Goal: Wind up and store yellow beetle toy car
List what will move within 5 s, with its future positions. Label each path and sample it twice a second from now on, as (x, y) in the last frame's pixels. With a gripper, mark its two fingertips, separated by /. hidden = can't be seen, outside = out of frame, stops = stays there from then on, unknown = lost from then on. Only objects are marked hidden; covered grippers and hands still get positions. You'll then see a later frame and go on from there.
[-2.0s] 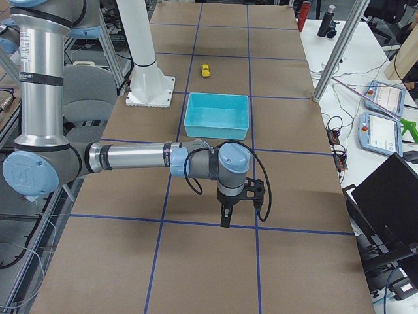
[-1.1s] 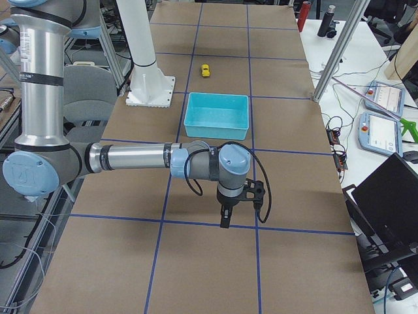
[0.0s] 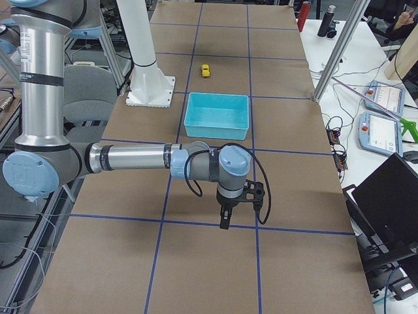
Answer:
robot's left gripper: outside/(233, 4) (242, 12)/(236, 16) (240, 28)/(231, 31) (236, 37)/(226, 39) (230, 43)/(217, 46) (215, 57)/(201, 57) (210, 65)/(196, 65) (211, 70)/(198, 71) (211, 72)/(198, 73) stops

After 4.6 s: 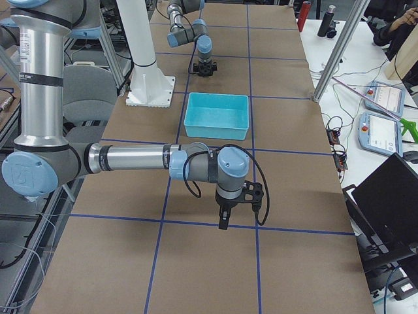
robot's left gripper: (211, 75)/(199, 75) (211, 75)/(199, 75) (210, 75)/(199, 75) (209, 76)/(202, 76) (219, 68)/(212, 69) (231, 60)/(224, 61) stops

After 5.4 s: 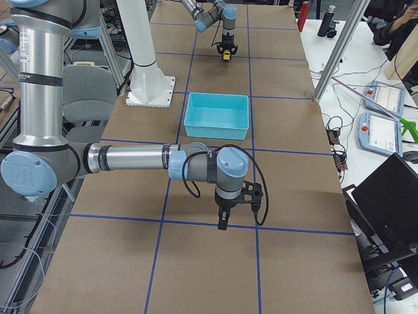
yellow beetle toy car: (227, 55) (226, 55) (226, 55) (225, 54) (225, 53) (224, 52) (224, 51) (224, 50) stops

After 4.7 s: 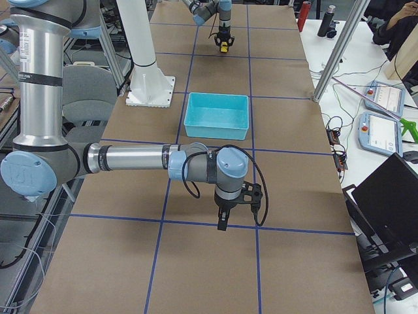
yellow beetle toy car: (224, 47) (224, 47) (224, 46) (224, 46) (224, 45) (225, 45) (224, 50) (223, 58) (220, 68) (218, 77) (216, 84)
robot's left gripper: (227, 53)/(220, 53) (227, 53)/(221, 53) (227, 52)/(221, 52) (227, 51)/(221, 51) (227, 50)/(221, 50) (227, 50)/(221, 50) (230, 49)/(221, 49) (231, 48)/(220, 48) (231, 48)/(220, 48) (231, 48)/(220, 48) (233, 45)/(221, 45)

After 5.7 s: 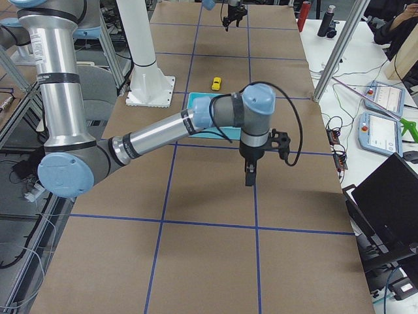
robot's left gripper: (237, 25)/(229, 30) (241, 8)/(235, 14) outside/(230, 4) outside/(227, 0) stops
robot's right gripper: (252, 152)/(254, 173) (255, 101)/(265, 115) (242, 81)/(256, 89) (226, 72)/(241, 78) (218, 70)/(233, 74) (220, 72)/(235, 75) (215, 71)/(229, 74) (209, 74)/(223, 76) (213, 75)/(227, 77) (211, 78)/(225, 79) (212, 81)/(225, 82)

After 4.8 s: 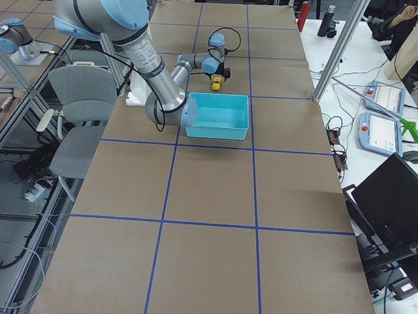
yellow beetle toy car: (216, 84) (216, 84) (220, 77) (226, 67) (232, 57) (229, 76) (226, 98) (223, 111) (220, 117) (219, 120) (219, 120)
robot's right gripper: (212, 80)/(225, 82) (212, 81)/(225, 82) (215, 81)/(222, 82) (218, 69)/(223, 70) (232, 53)/(238, 54) (235, 75)/(242, 75) (223, 98)/(230, 98) (221, 112)/(228, 112) (218, 116)/(224, 116) (213, 114)/(224, 115) (222, 106)/(238, 108)

